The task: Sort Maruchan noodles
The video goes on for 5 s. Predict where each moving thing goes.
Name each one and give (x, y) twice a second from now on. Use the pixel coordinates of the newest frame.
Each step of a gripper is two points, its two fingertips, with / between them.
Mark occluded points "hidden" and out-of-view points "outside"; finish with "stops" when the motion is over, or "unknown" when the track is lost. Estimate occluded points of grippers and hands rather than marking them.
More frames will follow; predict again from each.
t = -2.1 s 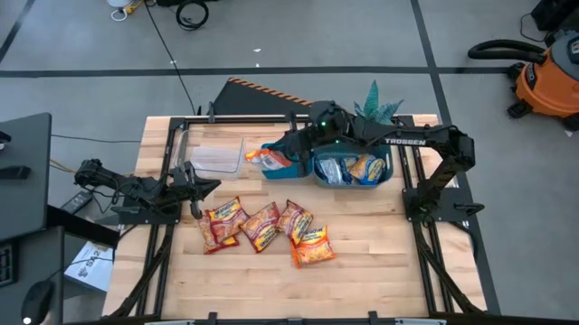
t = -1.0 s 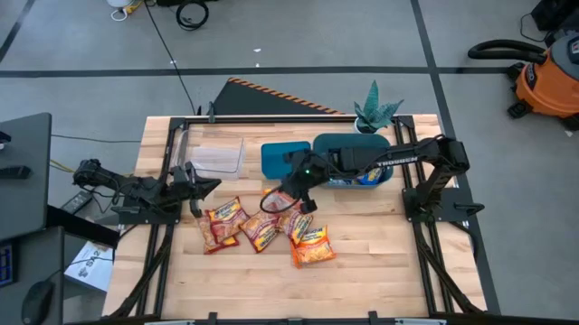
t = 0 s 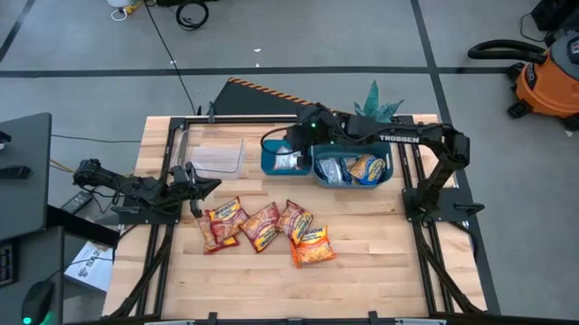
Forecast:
orange noodle packet: (312, 246) (312, 246) (312, 246) (312, 247) (311, 249) (314, 248) (322, 237) (326, 228) (324, 227) (315, 221) (294, 200)
robot's right gripper: (285, 138)/(285, 138) (288, 171)/(287, 166) (310, 224)/(307, 214) (330, 232)/(326, 222) (325, 230)/(323, 227) (323, 224)/(323, 224) (322, 216)/(322, 216) (321, 213)/(321, 213) (321, 211)/(321, 211) (320, 207)/(320, 207) (304, 192)/(304, 191)

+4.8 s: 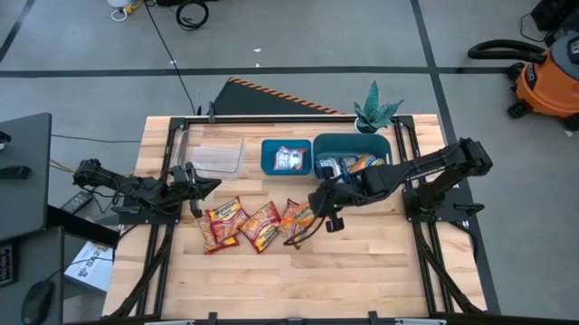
orange noodle packet: (302, 215) (283, 176) (280, 153) (275, 156) (275, 157) (280, 160) stops
robot's left gripper: (221, 180)/(221, 181) (221, 180)/(221, 181) (221, 180)/(221, 181) (221, 180)/(221, 181) (221, 180)/(221, 181) (221, 180)/(221, 181) (221, 180)/(221, 181) (221, 180)/(221, 181) (221, 180)/(221, 181) (214, 169)/(214, 169) (226, 185)/(226, 186)
robot's right gripper: (312, 201)/(312, 201) (290, 168)/(290, 168) (286, 137)/(286, 136) (277, 146)/(277, 145) (283, 136)/(283, 135) (299, 147)/(299, 146) (297, 143)/(298, 136) (296, 174)/(295, 168) (291, 188)/(290, 181) (315, 182)/(315, 174) (327, 176)/(328, 168)

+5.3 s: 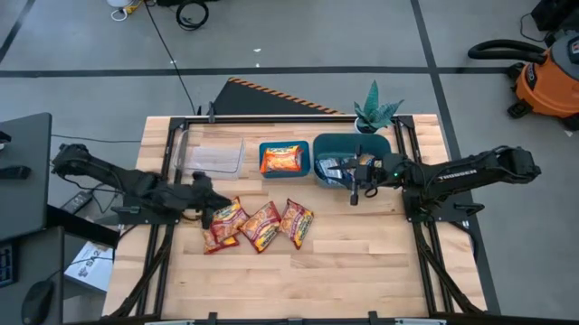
red noodle packet: (228, 218) (229, 218) (230, 218) (231, 214) (230, 195) (229, 177) (224, 153) (218, 153) (213, 157) (214, 162) (214, 162)
robot's left gripper: (231, 201)/(231, 203) (203, 216)/(210, 220) (206, 214)/(214, 219) (211, 211)/(216, 215) (217, 204)/(217, 204) (224, 168)/(224, 168) (210, 132)/(210, 132) (217, 147)/(217, 147) (214, 155)/(214, 155) (204, 162)/(206, 163) (202, 155)/(209, 160)

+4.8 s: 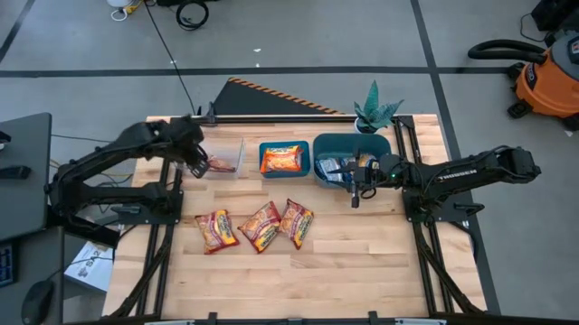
red noodle packet: (217, 231) (217, 231) (217, 231) (217, 232) (216, 233) (216, 233) (217, 217) (216, 188) (211, 169) (210, 153) (207, 154)
robot's left gripper: (195, 154)/(202, 159) (210, 179)/(216, 185) (215, 215)/(220, 221) (221, 214)/(225, 222) (223, 207)/(229, 214) (219, 213)/(221, 216) (220, 205)/(220, 205) (217, 185)/(217, 185) (213, 159)/(213, 160) (208, 137)/(209, 137) (200, 145)/(200, 146)

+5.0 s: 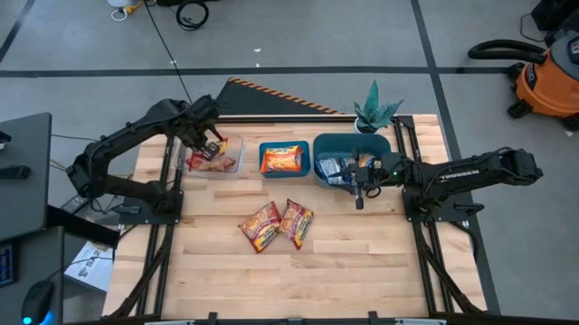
red noodle packet: (261, 227) (261, 227) (261, 227) (261, 227) (262, 227) (262, 233) (255, 226) (256, 220) (257, 219) (256, 223) (255, 204)
robot's left gripper: (200, 145)/(200, 146) (201, 139)/(208, 145) (247, 170)/(250, 178) (262, 189)/(265, 197) (270, 204)/(271, 209) (273, 211)/(274, 213) (257, 209)/(257, 209) (251, 186)/(251, 186) (265, 191)/(267, 199) (267, 201)/(268, 208) (261, 205)/(261, 205)

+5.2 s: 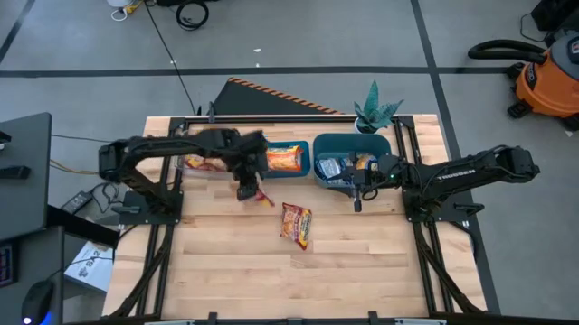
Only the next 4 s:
red noodle packet: (254, 190) (235, 160) (223, 152) (217, 149) (220, 155) (220, 154) stops
robot's left gripper: (257, 191)/(257, 191) (231, 141)/(232, 141) (222, 135)/(222, 135) (217, 132)/(218, 132) (221, 144)/(221, 144) (216, 141)/(220, 143) (226, 129)/(231, 137) (269, 182)/(271, 190) (287, 196)/(288, 204)

